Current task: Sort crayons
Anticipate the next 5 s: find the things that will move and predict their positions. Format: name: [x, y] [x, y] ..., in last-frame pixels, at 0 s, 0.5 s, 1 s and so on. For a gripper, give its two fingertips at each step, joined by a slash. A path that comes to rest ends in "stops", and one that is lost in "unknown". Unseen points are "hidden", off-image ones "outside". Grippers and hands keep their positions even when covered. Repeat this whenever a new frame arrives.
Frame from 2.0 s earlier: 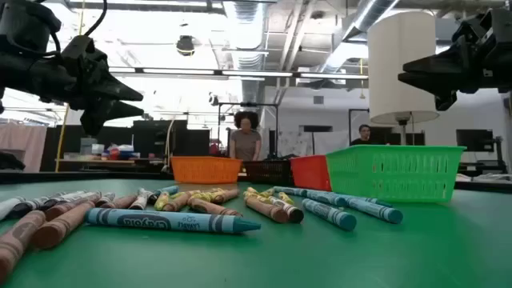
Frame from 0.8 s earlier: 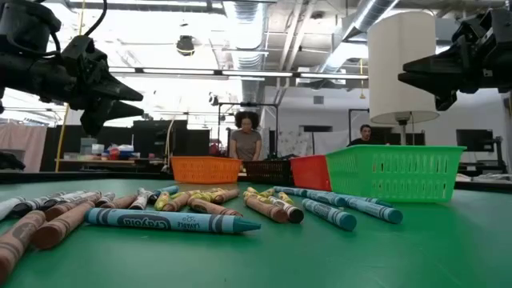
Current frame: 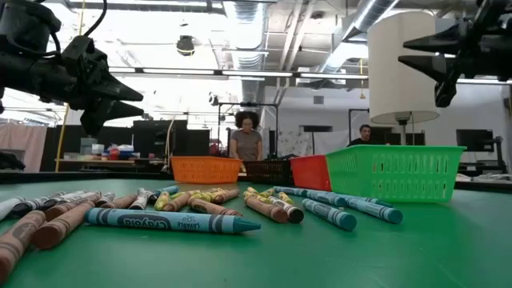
blue crayon: [294, 192] [294, 192] [294, 192] [294, 192] [294, 192] [294, 192] [294, 192] [294, 192] [295, 192] [296, 191] [277, 173]
robot's right gripper: [396, 50]/[393, 63] [395, 21]/[391, 36] [316, 24]/[320, 34] [271, 77]/[279, 82] [276, 141]/[289, 142] [269, 145]/[287, 145] [277, 172]/[295, 171] [269, 181]/[288, 180] [269, 197]/[288, 194] [281, 199]/[287, 198] [262, 177]/[262, 177]

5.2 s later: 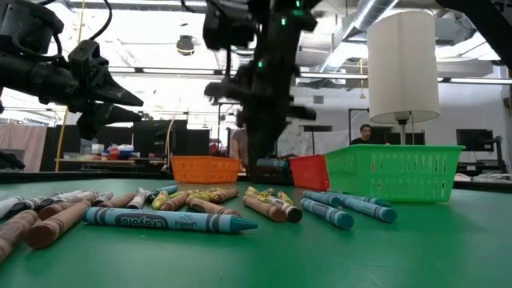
blue crayon: [268, 163] [331, 89] [377, 104] hidden hidden hidden hidden hidden hidden hidden hidden
robot's left gripper: [139, 121]/[141, 108] [139, 121]/[141, 108] [139, 122]/[141, 109] [139, 122]/[141, 108] [143, 99]/[143, 89] [169, 85]/[169, 85] [233, 80]/[233, 80] [299, 134]/[299, 134] [331, 159]/[331, 159] [333, 170]/[333, 170] [335, 172]/[335, 172]
robot's right gripper: [258, 159]/[259, 159] [327, 85]/[328, 85] [381, 109]/[381, 109] [376, 133]/[386, 132] [342, 86]/[355, 87] [344, 60]/[356, 62] [346, 58]/[358, 60] [346, 58]/[358, 60] [347, 57]/[358, 60] [348, 53]/[359, 55] [347, 52]/[359, 55]

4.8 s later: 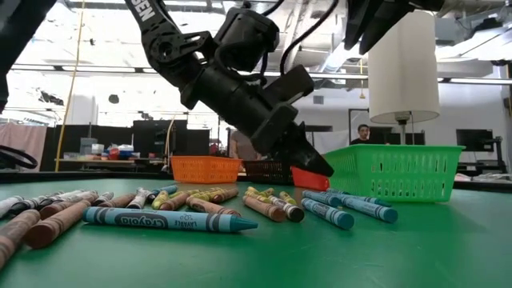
blue crayon: [321, 198] [321, 198] [321, 198] [321, 198] [321, 198] [321, 198] [321, 198] [321, 198] [321, 198] [321, 198] [297, 196]
blue crayon: [340, 198] [340, 198] [340, 198] [340, 198] [340, 198] [340, 198] [340, 198] [340, 198] [340, 198] [340, 198] [327, 198]
green basket: [394, 173] [394, 173] [396, 173] [407, 173] [407, 173] [407, 173] [407, 173] [413, 173] [421, 174] [430, 174] [432, 174]
robot's left gripper: [333, 175]/[333, 175] [335, 172]/[335, 172] [337, 168]/[337, 168] [342, 179]/[342, 179] [342, 178]/[342, 178] [340, 180]/[340, 180] [342, 176]/[342, 176] [343, 176]/[343, 176] [350, 167]/[350, 167] [357, 195]/[357, 195] [294, 206]/[294, 206]
robot's right gripper: [348, 52]/[359, 55] [347, 52]/[359, 55] [346, 51]/[357, 54] [343, 50]/[354, 53] [343, 50]/[354, 53] [342, 50]/[353, 53] [341, 50]/[353, 53] [340, 49]/[351, 53] [345, 32]/[355, 36] [347, 17]/[358, 23] [347, 17]/[357, 23]

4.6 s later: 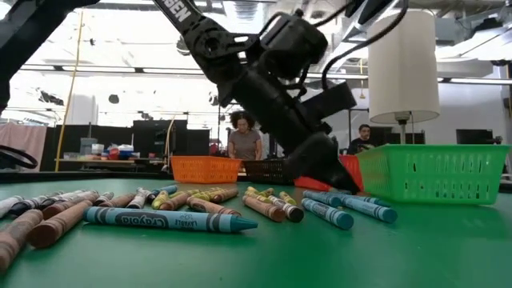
blue crayon: [321, 198] [292, 195] [262, 191] [262, 191] [262, 191] [262, 191] [262, 191] [262, 191] [285, 166] [340, 106] [401, 98]
blue crayon: [340, 198] [324, 198] [308, 198] stops
robot's left gripper: [354, 199]/[354, 199] [285, 194]/[285, 194] [244, 100]/[244, 100] [178, 9]/[178, 9] [127, 14]/outside [127, 32]/[118, 11] stops
robot's right gripper: [347, 17]/[358, 23] [347, 17]/[357, 23] [405, 78]/[417, 77] [296, 89]/[308, 94] [261, 161]/[283, 164] [257, 171]/[276, 173] [259, 191]/[278, 191] [271, 199]/[276, 199] [268, 164]/[268, 164] [341, 98]/[341, 98] [419, 88]/[419, 88]

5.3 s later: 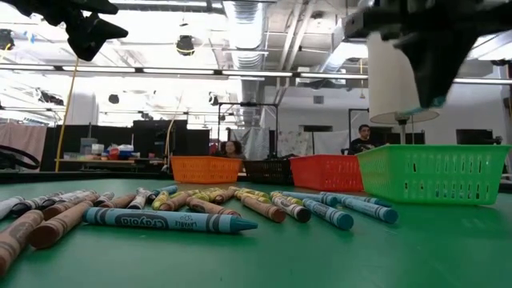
blue crayon: [423, 106] [435, 142] [433, 156] hidden hidden hidden hidden hidden hidden hidden hidden
robot's right gripper: [434, 109]/[434, 109] [436, 145]/[436, 145] [431, 156]/[431, 156] [426, 163]/[435, 163] [394, 146]/[403, 147] [277, 83]/[283, 89] [274, 156]/[283, 162] [271, 162]/[286, 171] [282, 144]/[294, 152] [294, 157]/[307, 161] [286, 165]/[297, 166]

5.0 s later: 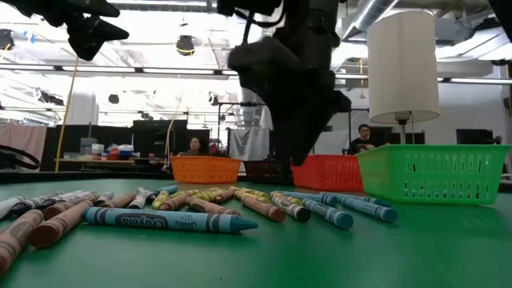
blue crayon: [308, 198] [308, 198] [310, 198] [312, 198] [306, 171] [362, 112] [416, 100] [433, 126] [433, 140] [430, 157] [428, 170]
blue crayon: [370, 209] [370, 209] [374, 209] [378, 209] [386, 209] stops
blue crayon: [356, 200] [356, 200] [356, 200] [356, 200] [361, 199] [374, 199] stops
robot's right gripper: [286, 165]/[297, 166] [292, 195]/[303, 194] [297, 208]/[305, 206] [301, 209]/[302, 208] [303, 173]/[303, 173] [358, 107]/[358, 107] [415, 101]/[416, 101] [425, 133]/[426, 133] [424, 144]/[425, 144] [420, 150]/[421, 150] [416, 167]/[417, 167]

